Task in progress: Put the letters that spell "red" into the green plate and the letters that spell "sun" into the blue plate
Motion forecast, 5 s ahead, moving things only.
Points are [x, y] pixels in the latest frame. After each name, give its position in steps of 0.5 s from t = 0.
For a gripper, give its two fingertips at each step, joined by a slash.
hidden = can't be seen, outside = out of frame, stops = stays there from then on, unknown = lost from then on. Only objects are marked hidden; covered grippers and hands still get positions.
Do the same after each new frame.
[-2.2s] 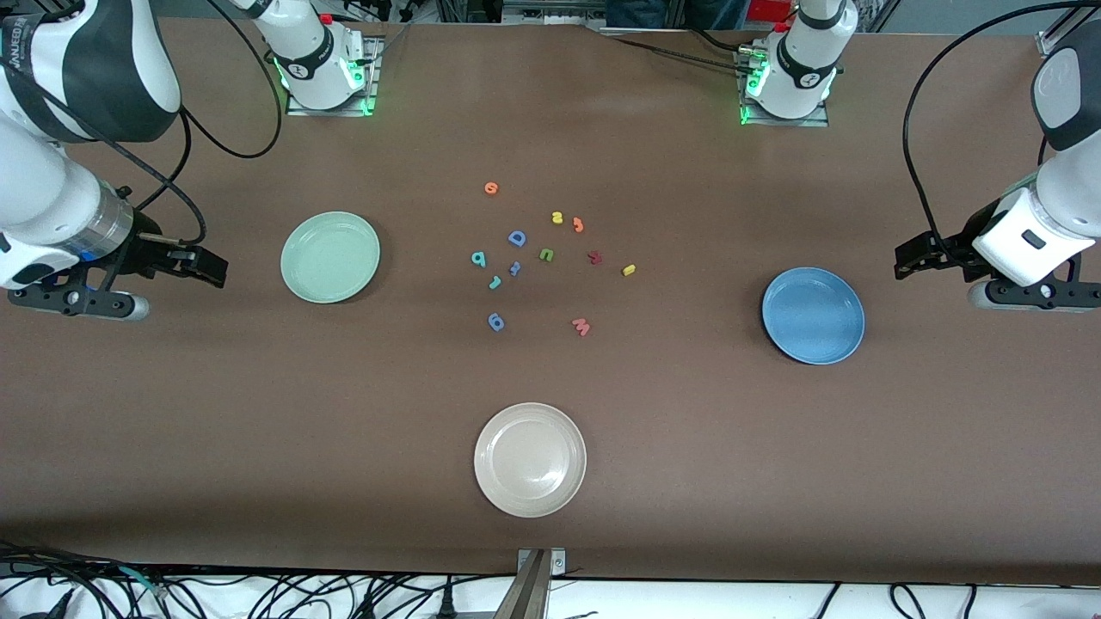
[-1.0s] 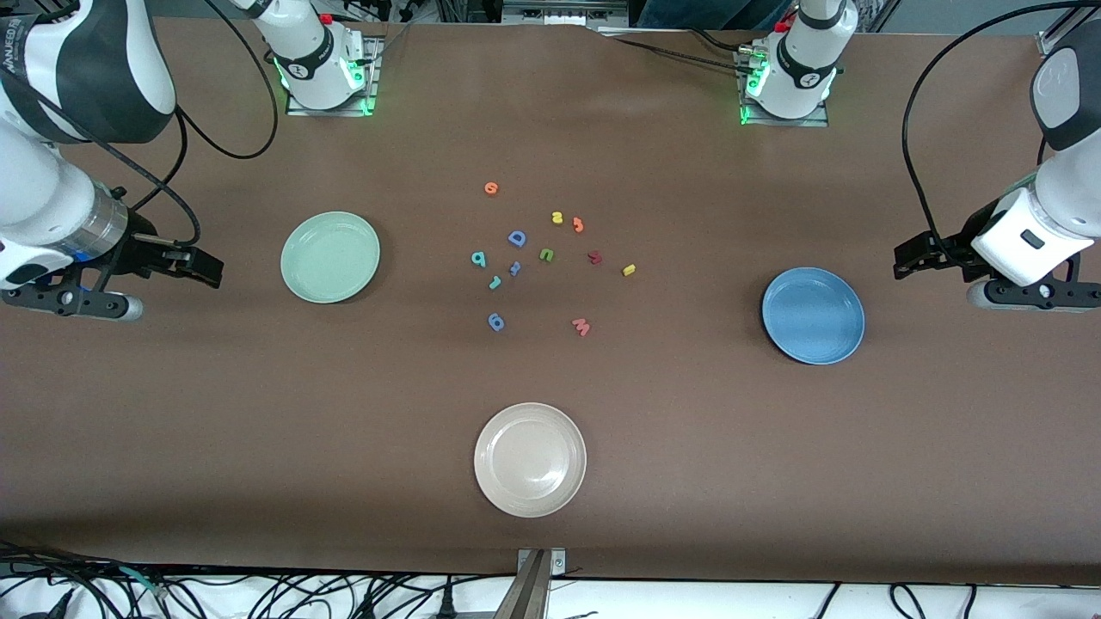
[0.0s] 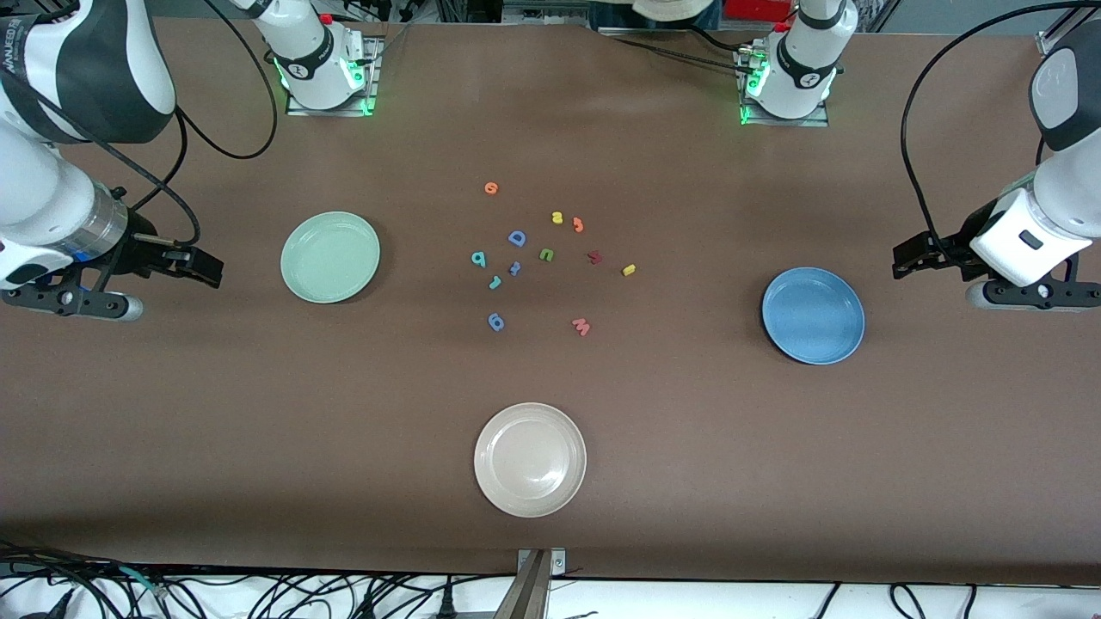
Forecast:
robot's left gripper: [896, 272]/[960, 274] [895, 272]/[959, 274] [895, 272]/[958, 274] [895, 271]/[958, 274] [895, 271]/[958, 274] [895, 271]/[958, 274] [895, 271]/[958, 274] [894, 272]/[957, 274] [891, 272]/[955, 275] [889, 272]/[952, 275] [870, 273]/[931, 278]

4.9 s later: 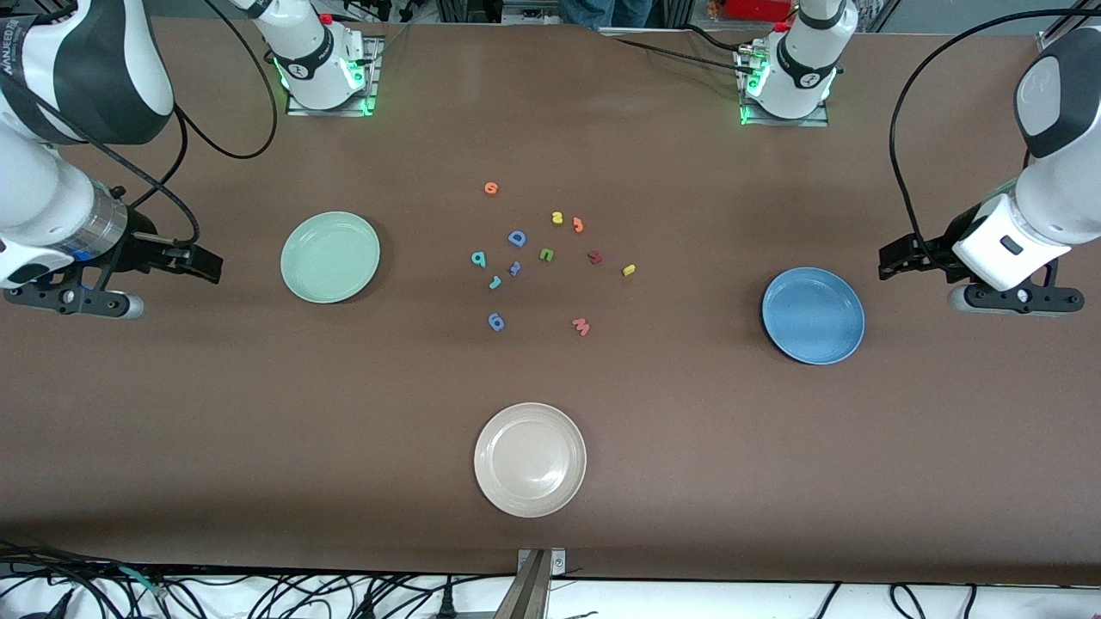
robot's left gripper: [881, 273]/[943, 276] [763, 279]/[817, 293] [658, 245]/[704, 270] [602, 252]/[643, 278] [599, 259]/[637, 284] [607, 261]/[641, 288] [610, 256]/[643, 283] [615, 257]/[647, 283] [616, 260]/[649, 285] [617, 262]/[647, 283] [622, 269]/[628, 273]
robot's right gripper: [153, 268]/[216, 277] [152, 268]/[215, 277] [151, 268]/[213, 277] [176, 248]/[237, 258] [259, 239]/[315, 259] [349, 242]/[394, 271] [419, 236]/[456, 267] [445, 245]/[479, 272] [449, 240]/[481, 265] [459, 241]/[491, 265] [464, 246]/[491, 266]

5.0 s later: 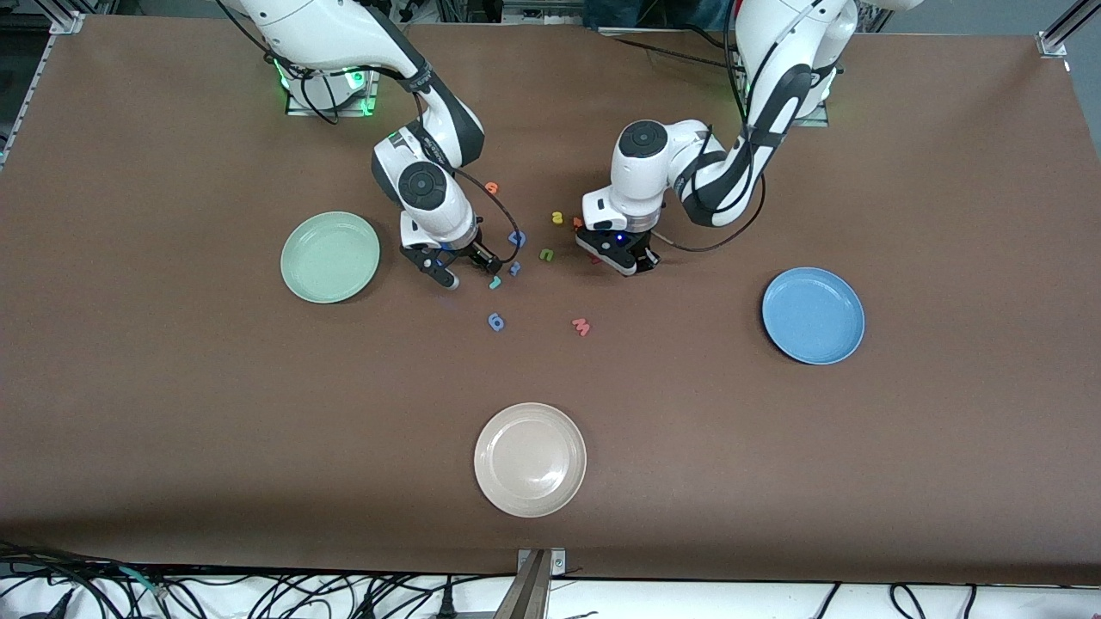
robot's left gripper: [621, 268]/[629, 274] [639, 283]/[643, 285] [694, 311]/[698, 312] [783, 331]/[788, 333] [841, 320]/[846, 321] [811, 315]/[816, 316] [803, 313]/[824, 317] [797, 313]/[841, 321] [752, 313]/[800, 322] [624, 247]/[674, 257] [556, 195]/[609, 206]
robot's right gripper: [463, 245]/[491, 266] [470, 250]/[488, 264] [473, 253]/[486, 262] [457, 244]/[470, 255] [366, 242]/[383, 250] [293, 242]/[310, 246] [309, 235]/[325, 239] [299, 234]/[333, 243] [340, 212]/[380, 230] [431, 188]/[464, 216] [475, 186]/[504, 213]

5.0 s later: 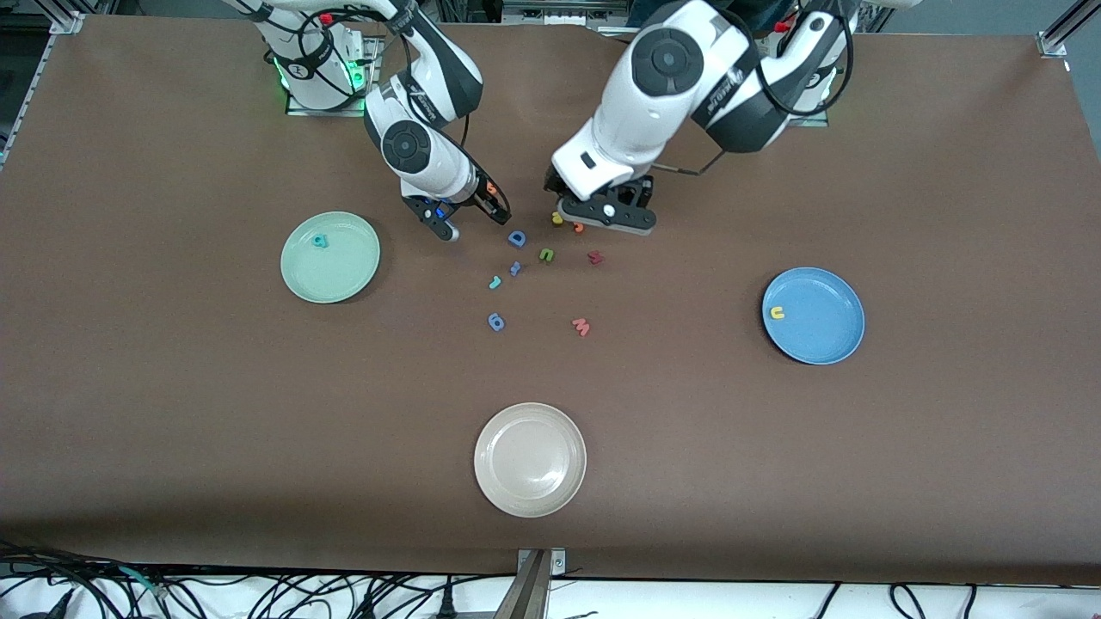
robot's left gripper: [559, 197]/[613, 208] [518, 197]/[569, 212] [528, 214]/[578, 230] [547, 235]/[598, 251] [549, 238]/[599, 254] [545, 235]/[596, 251] [542, 233]/[593, 249] [538, 229]/[589, 246] [525, 202]/[574, 220] [531, 205]/[578, 224] [538, 219]/[584, 233]
robot's right gripper: [474, 185]/[503, 213] [484, 186]/[511, 211] [492, 169]/[519, 195] [487, 166]/[513, 191] [494, 173]/[507, 185] [487, 171]/[504, 186] [477, 179]/[495, 194] [478, 179]/[496, 193] [481, 179]/[498, 193] stops

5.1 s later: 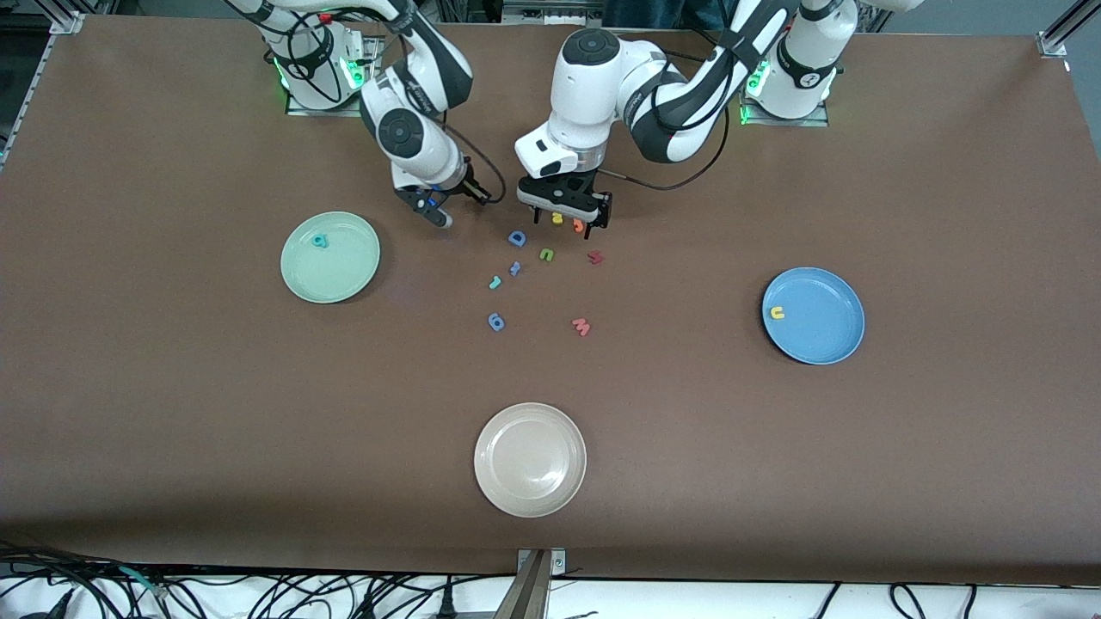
orange letter e: hidden [397, 189] hidden hidden hidden [341, 249] stops
robot's left gripper: [539, 220]/[585, 234] [537, 228]/[580, 241] [529, 234]/[570, 247] [525, 244]/[566, 257] [528, 244]/[567, 258] [527, 242]/[566, 256] [525, 241]/[562, 255] [529, 242]/[557, 253] [530, 242]/[545, 247] stops
robot's right gripper: [470, 188]/[479, 195] [378, 189]/[389, 195] [311, 221]/[323, 226] [325, 245]/[337, 249] [332, 245]/[345, 249] [316, 246]/[355, 259] [301, 257]/[345, 271] [290, 264]/[334, 279] stops

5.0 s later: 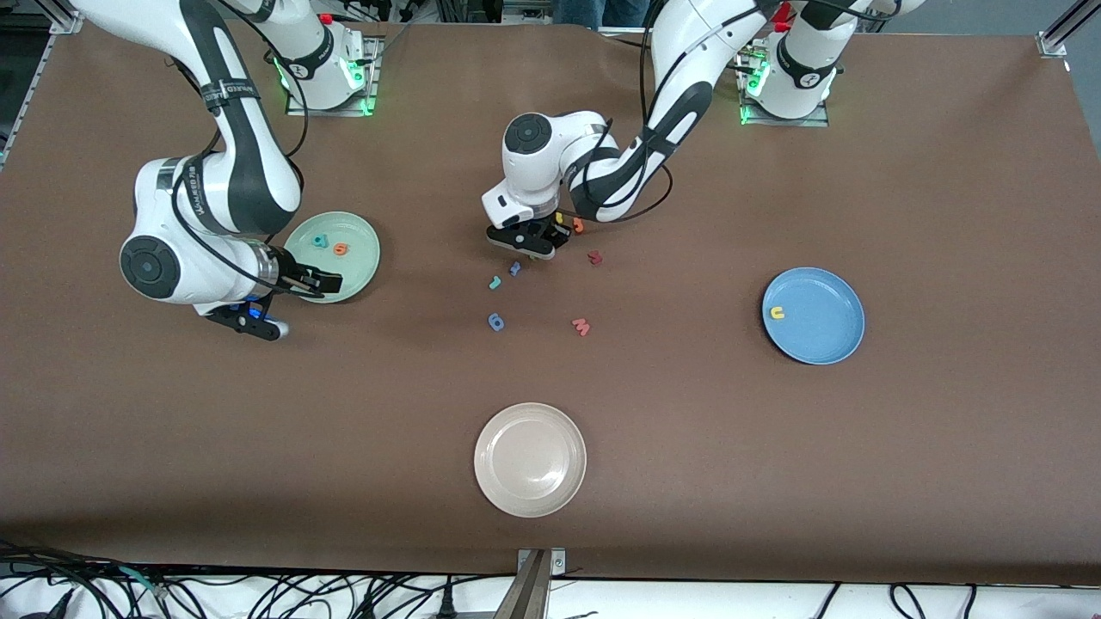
robot's left gripper: [531, 244]/[544, 248] [530, 246]/[547, 250] [524, 254]/[544, 257] [526, 254]/[541, 257] [532, 262]/[544, 263] [563, 290]/[576, 290] [649, 331]/[664, 331] [713, 343]/[728, 343] [786, 347]/[801, 350] [800, 315]/[815, 319] [791, 300]/[836, 309]
robot's right gripper: [293, 264]/[337, 279] [293, 264]/[337, 279] [293, 264]/[337, 279] [293, 263]/[337, 278] [293, 263]/[338, 278] [328, 256]/[372, 276] [419, 247]/[459, 271] [462, 263]/[497, 289] [474, 268]/[506, 294] [489, 276]/[508, 292] [498, 283]/[503, 288]

